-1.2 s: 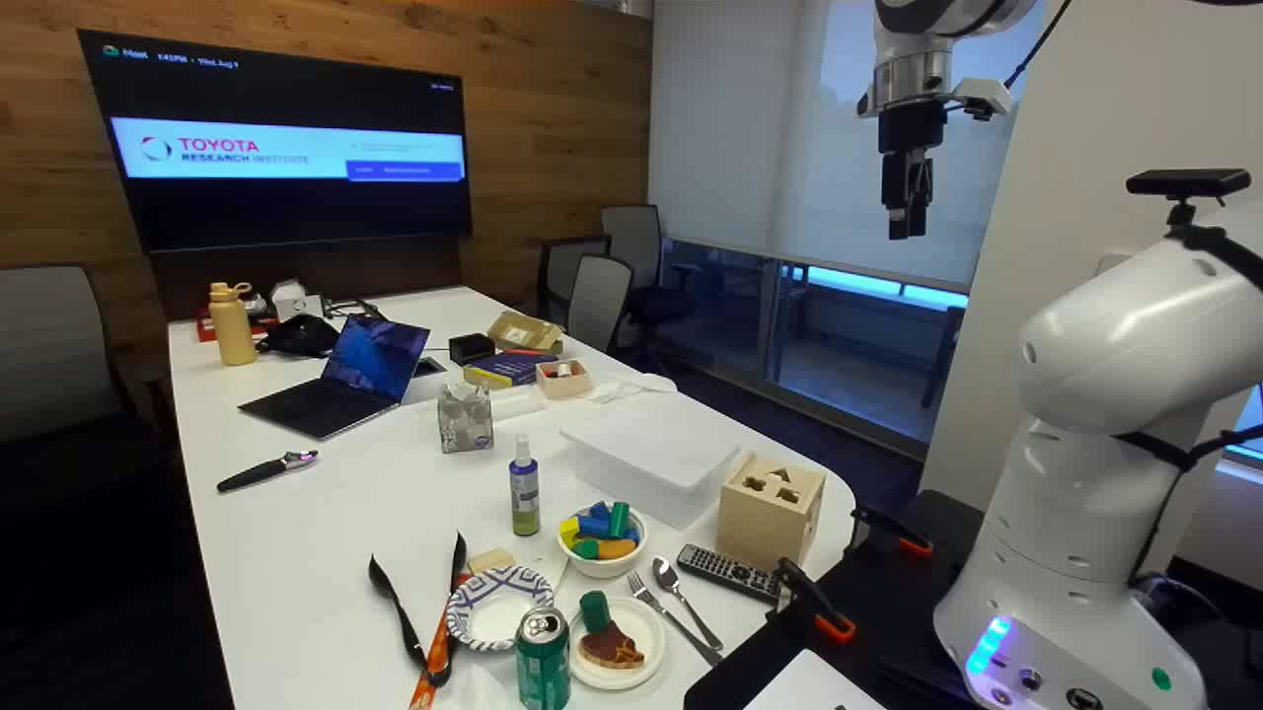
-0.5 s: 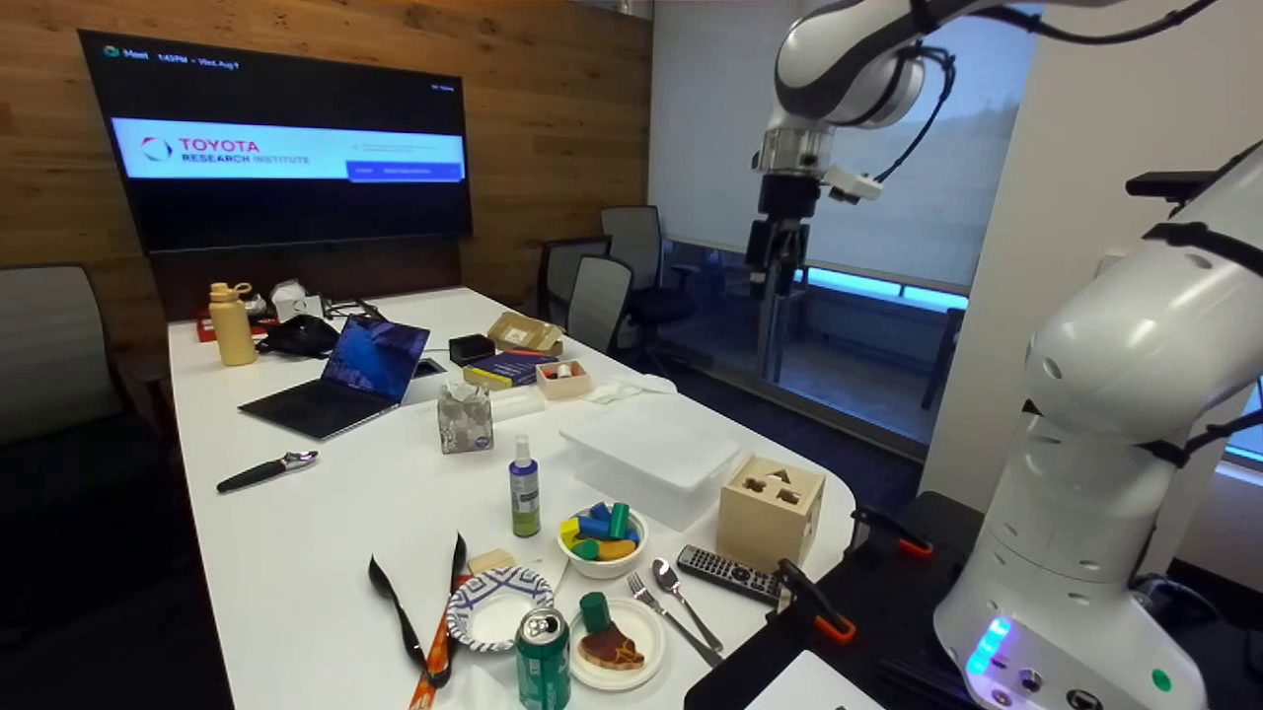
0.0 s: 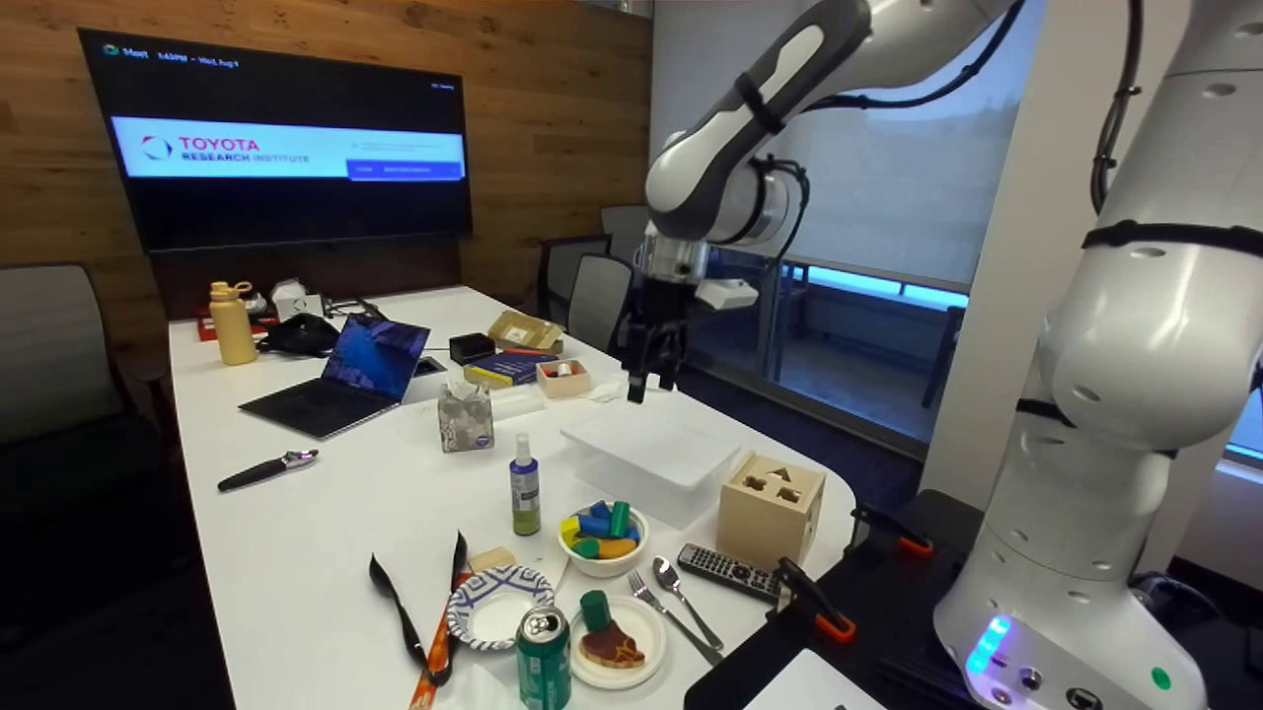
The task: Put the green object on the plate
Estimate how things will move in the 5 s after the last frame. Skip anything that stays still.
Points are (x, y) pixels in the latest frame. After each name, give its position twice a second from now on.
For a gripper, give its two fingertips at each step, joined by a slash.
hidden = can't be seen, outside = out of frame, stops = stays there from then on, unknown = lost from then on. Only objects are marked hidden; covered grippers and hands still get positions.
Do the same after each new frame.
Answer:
gripper: (663, 391)/(635, 403) (619, 486)/(583, 509) (587, 522)/(543, 547) (580, 510)/(533, 531) (602, 525)/(555, 544) (605, 535)/(558, 551) (611, 533)/(564, 550) (601, 545)/(580, 552) (596, 545)/(578, 551) (591, 530)/(574, 534) (603, 529)/(584, 533)

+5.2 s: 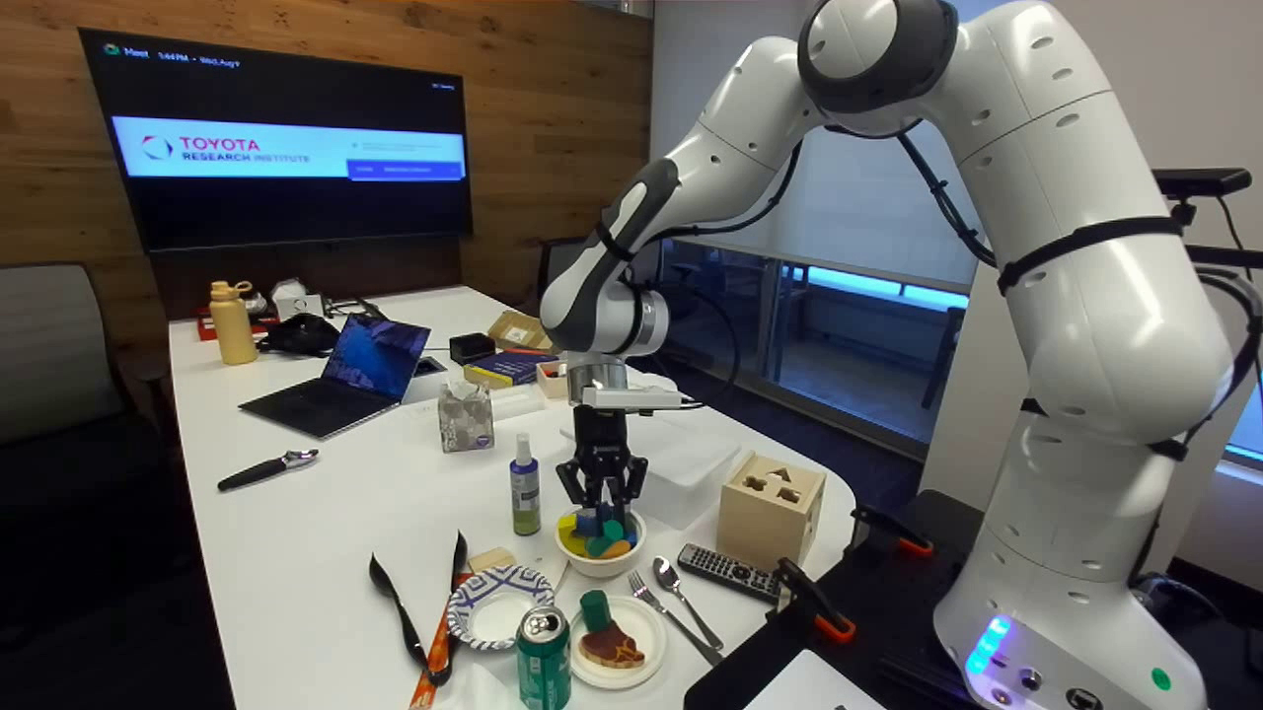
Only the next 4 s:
green cylinder block: (598, 546) (634, 560) (648, 578) (644, 589) (642, 590) (638, 591) (629, 609) stops
gripper: (618, 534)/(600, 537) (661, 547)/(642, 549) (662, 573)/(642, 575) (655, 585)/(635, 587) (657, 583)/(639, 587) (651, 586)/(634, 591) (647, 583)/(627, 590) (652, 570)/(609, 584) (644, 557)/(598, 571)

